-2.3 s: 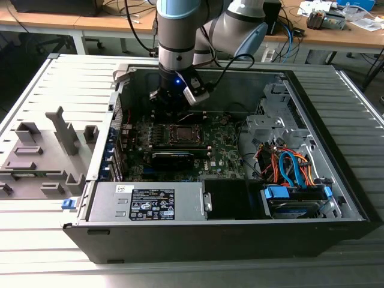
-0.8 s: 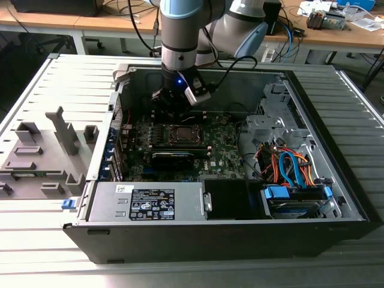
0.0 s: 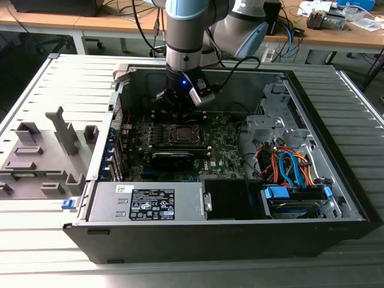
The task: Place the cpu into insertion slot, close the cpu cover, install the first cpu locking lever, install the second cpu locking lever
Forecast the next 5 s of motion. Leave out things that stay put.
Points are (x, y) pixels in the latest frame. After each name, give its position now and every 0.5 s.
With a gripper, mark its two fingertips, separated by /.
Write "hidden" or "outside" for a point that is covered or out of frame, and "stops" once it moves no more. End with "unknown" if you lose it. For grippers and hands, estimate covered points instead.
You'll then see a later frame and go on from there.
gripper: (179, 123)/(179, 123) (182, 124)/(182, 124) (184, 124)/(184, 124) (186, 124)/(186, 124) (187, 125)/(187, 125) (188, 125)/(188, 125) (189, 125)/(188, 125) (189, 125)/(189, 125) (190, 125)/(190, 125) stops

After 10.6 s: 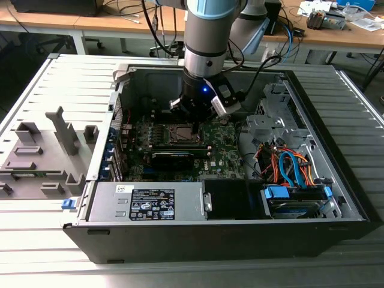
gripper: (194, 132)/(194, 132) (194, 135)/(194, 135) (195, 137)/(194, 137) (195, 139)/(194, 139) (195, 141)/(195, 141) (199, 142)/(199, 142) (198, 143)/(198, 143) (198, 144)/(197, 144) (194, 144)/(194, 144) (191, 144)/(191, 144) (182, 145)/(182, 145)

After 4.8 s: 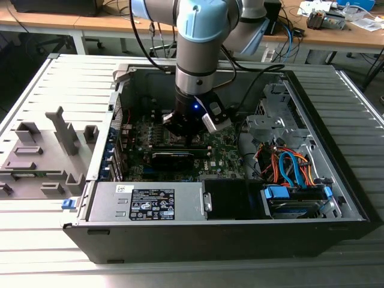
gripper: (187, 145)/(186, 145) (176, 145)/(176, 145) (170, 146)/(170, 146) (168, 146)/(168, 146) (166, 146)/(166, 146) (165, 144)/(165, 144) (165, 144)/(165, 144) (165, 145)/(165, 145) (165, 146)/(165, 146) (165, 144)/(165, 144) (165, 143)/(165, 143)

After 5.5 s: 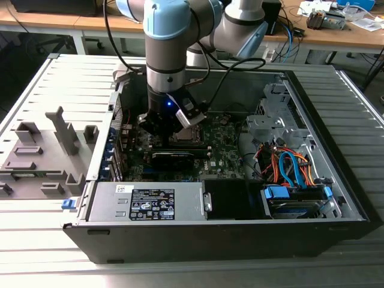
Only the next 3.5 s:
gripper: (165, 144)/(165, 144) (166, 144)/(165, 144) (169, 141)/(169, 141) (174, 140)/(174, 140) (180, 139)/(180, 139) (183, 138)/(183, 138) (184, 133)/(184, 133) (184, 132)/(184, 132)

